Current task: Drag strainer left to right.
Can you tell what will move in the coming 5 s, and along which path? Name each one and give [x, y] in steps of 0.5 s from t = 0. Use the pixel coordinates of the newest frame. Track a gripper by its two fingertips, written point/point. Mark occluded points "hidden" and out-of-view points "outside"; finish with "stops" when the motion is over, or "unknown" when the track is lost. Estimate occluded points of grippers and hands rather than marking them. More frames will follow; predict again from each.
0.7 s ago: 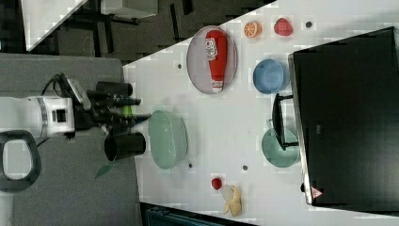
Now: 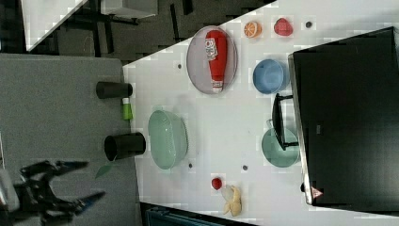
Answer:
green oval strainer: [168, 139] [168, 139] [168, 139] [169, 139] [171, 139] [172, 138] [175, 138] [191, 135] [208, 132] [223, 129] [236, 126]
black robot gripper: [89, 164]/[105, 193] [109, 152]/[121, 178] [128, 141]/[136, 164] [146, 133]/[151, 154] [160, 130]/[165, 152] [174, 126]/[180, 149] [179, 126]/[183, 151] [196, 122]/[200, 151] [214, 119]/[218, 149] [234, 115]/[238, 146] [251, 112]/[254, 144]

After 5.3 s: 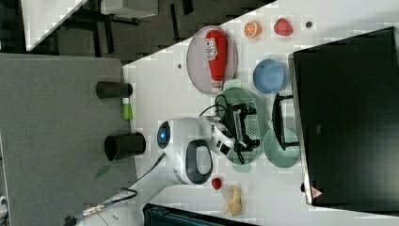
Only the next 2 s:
black robot gripper: [255, 111]/[259, 143] [223, 114]/[230, 140] [184, 126]/[193, 153] [145, 138]/[155, 167] [124, 145]/[135, 175]

